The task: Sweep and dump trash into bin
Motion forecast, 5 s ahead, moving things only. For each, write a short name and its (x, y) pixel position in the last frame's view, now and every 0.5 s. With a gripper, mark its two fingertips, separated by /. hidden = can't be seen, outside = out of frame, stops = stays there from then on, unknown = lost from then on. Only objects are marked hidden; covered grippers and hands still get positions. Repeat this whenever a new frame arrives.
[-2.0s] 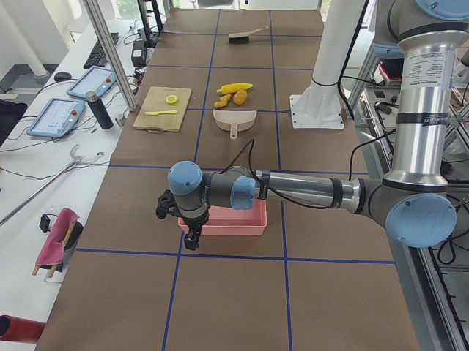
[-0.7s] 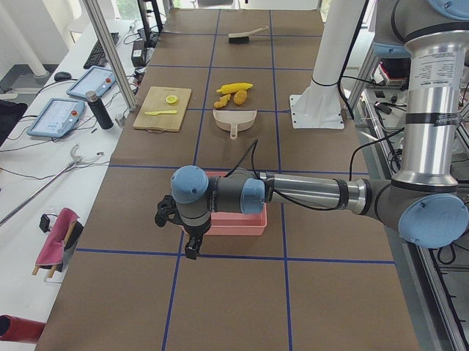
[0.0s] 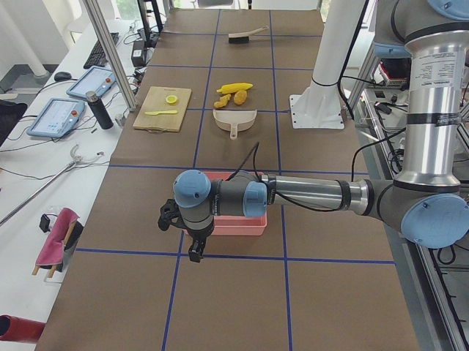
robot's left gripper: (200, 256)/(209, 230) (200, 254)/(208, 228) (206, 259)/(214, 233) (195, 235)/(207, 212) (197, 198)/(213, 180) (192, 149)/(211, 137) (207, 124)/(225, 116) (220, 117)/(239, 113) (228, 119)/(247, 118) (228, 128)/(246, 127) (225, 132)/(243, 131)
robot's right gripper: (249, 11)/(248, 6) (255, 19)/(254, 14) (257, 26)/(256, 20) (256, 32)/(255, 25) (257, 33)/(256, 27) (257, 34)/(257, 30) (258, 35)/(257, 31) (259, 36)/(258, 32) (259, 35)/(258, 33) (258, 36)/(257, 34) (256, 32)/(256, 31)

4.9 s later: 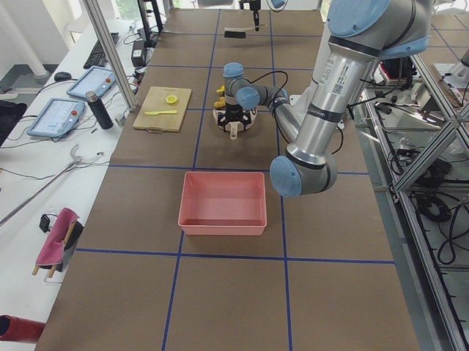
hand brush with black bristles: (240, 31) (236, 36) (233, 43) (233, 51) (233, 60) (233, 66) (235, 68) (238, 72) (240, 76) (240, 79) (240, 81)
robot's left gripper: (226, 131)/(244, 130) (221, 134)/(239, 133) (221, 136)/(238, 135) (227, 137)/(233, 137) (227, 137)/(228, 137) (227, 137)/(228, 137) (227, 132)/(228, 132) stops
robot's right gripper: (256, 33)/(256, 32) (252, 33)/(252, 33) (249, 44)/(249, 44) (251, 61)/(250, 60) (252, 65)/(251, 65) (251, 66)/(251, 65) (249, 68)/(249, 68) (254, 72)/(254, 72) (258, 76)/(258, 76) (259, 79)/(259, 79) (258, 81)/(258, 81)

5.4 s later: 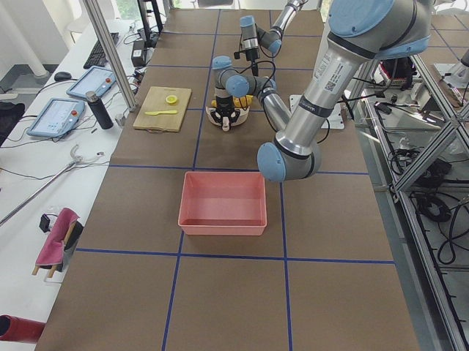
hand brush with black bristles: (240, 83) hidden hidden hidden hidden hidden hidden hidden hidden (237, 94) (236, 88)
yellow corn cob: (234, 97) (232, 100) (231, 102) (230, 104) (228, 106) (228, 107) (227, 109) (226, 109) (226, 108) stops
brown potato: (239, 103) (239, 106) (238, 108) (237, 110) (237, 111) (236, 113) (236, 114) hidden hidden hidden hidden
ginger root: (221, 106) (221, 109) (220, 110) (220, 112) stops
robot's right gripper: (257, 85)/(257, 84) (256, 90)/(257, 89) (256, 93)/(256, 93) (256, 97)/(256, 97) (255, 99)/(256, 99) (255, 101)/(255, 100) (254, 102)/(255, 101) (255, 101)/(255, 100) (255, 101)/(255, 99) (256, 95)/(256, 94) (256, 90)/(257, 88)

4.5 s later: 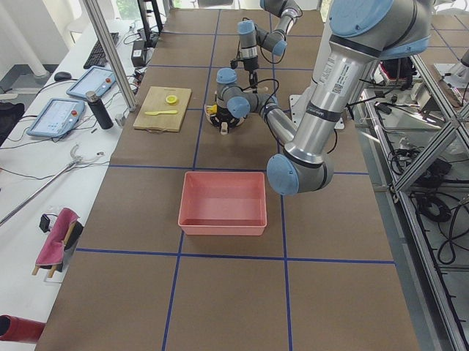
beige dustpan: (225, 118) (224, 116) (221, 111) (215, 111) (205, 116) (197, 123) (203, 136) (208, 150) (223, 160) (238, 170) (246, 178)
hand brush with black bristles: (237, 94) (236, 88) (232, 77) (228, 63) (226, 50) (224, 37) (227, 32) (230, 27) (231, 28) stops
yellow corn cob: (225, 108) (223, 106) (220, 101) (213, 100) (203, 104) (194, 109) (199, 123) (205, 136) (219, 148) (234, 161) (240, 169)
brown potato: hidden hidden hidden hidden hidden (207, 114) (214, 127) (222, 139) (237, 150) (252, 161) (258, 168)
ginger root: (218, 116) (218, 114) (216, 109) (211, 109) (202, 114) (194, 120) (201, 135) (208, 150) (222, 165) (236, 180) (244, 187)
robot's left gripper: (224, 132)/(224, 132) (225, 130)/(225, 130) (225, 123)/(226, 123) (221, 118)/(222, 118) (213, 120)/(214, 120) (212, 135)/(213, 135) (220, 149)/(220, 148) (232, 164)/(233, 164) (250, 184)/(251, 183) (267, 196)/(267, 195) (278, 202)/(279, 202)
robot's right gripper: (256, 96)/(256, 94) (256, 90)/(257, 88) (252, 78)/(252, 77) (245, 64)/(245, 63) (241, 49)/(241, 48) (243, 36)/(243, 35) (246, 30)/(246, 28) (246, 28)/(246, 26) (248, 28)/(248, 27) (247, 30)/(246, 28) (245, 31)/(245, 30)

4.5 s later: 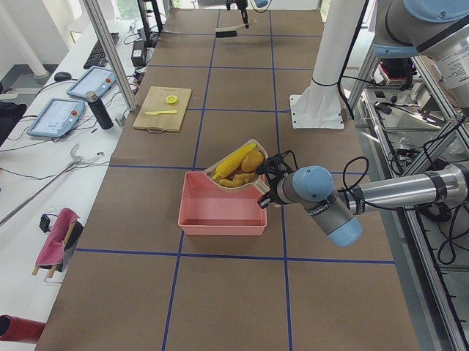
beige dustpan: (238, 170) (245, 178) (253, 186) (259, 191) (264, 191) (268, 190) (271, 186) (273, 181) (266, 173) (245, 157) (224, 141)
yellow corn cob: (234, 161) (240, 169) (246, 178) (249, 185) (242, 192) (236, 199) (239, 203) (244, 206) stops
brown potato: (252, 161) (257, 168) (263, 175) (263, 182) (251, 188) (238, 194) (230, 194) (222, 192) (217, 191) stops
ginger root: (236, 180) (244, 187) (253, 194) (258, 200) (258, 202) (257, 204) (248, 203) (238, 201) (232, 200) stops
robot's left gripper: (267, 196)/(267, 195) (278, 202)/(279, 202) (286, 210)/(286, 209) (291, 203)/(291, 203) (294, 204)/(295, 203) (299, 203)/(299, 202) (304, 191)/(304, 190) (308, 183)/(308, 183) (305, 176)/(305, 175) (291, 163)/(291, 163) (260, 150)/(261, 149)
robot's right gripper: (247, 30)/(246, 28) (245, 31)/(245, 30) (244, 32)/(244, 31) (243, 34)/(243, 32) (242, 36)/(242, 34) (242, 36)/(242, 34) (242, 37)/(242, 35) (242, 39)/(242, 34) (241, 38)/(240, 32) (231, 28)/(231, 21) (228, 11)/(229, 4)

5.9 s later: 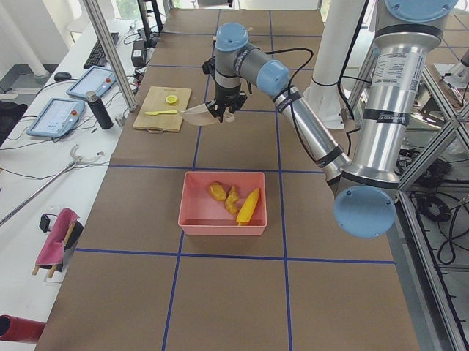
beige dustpan: (205, 115) (219, 112) (233, 109) (244, 109) (247, 117) (249, 120) (250, 123) stops
robot's left gripper: (225, 120)/(225, 120) (224, 116)/(225, 116) (236, 115)/(236, 115) (246, 121)/(247, 122) (246, 130)/(247, 130) (247, 136)/(248, 136) (246, 136)/(253, 136) (242, 133)/(261, 135) (211, 142)/(230, 138) (198, 179)/(212, 163) (202, 235)/(205, 210)

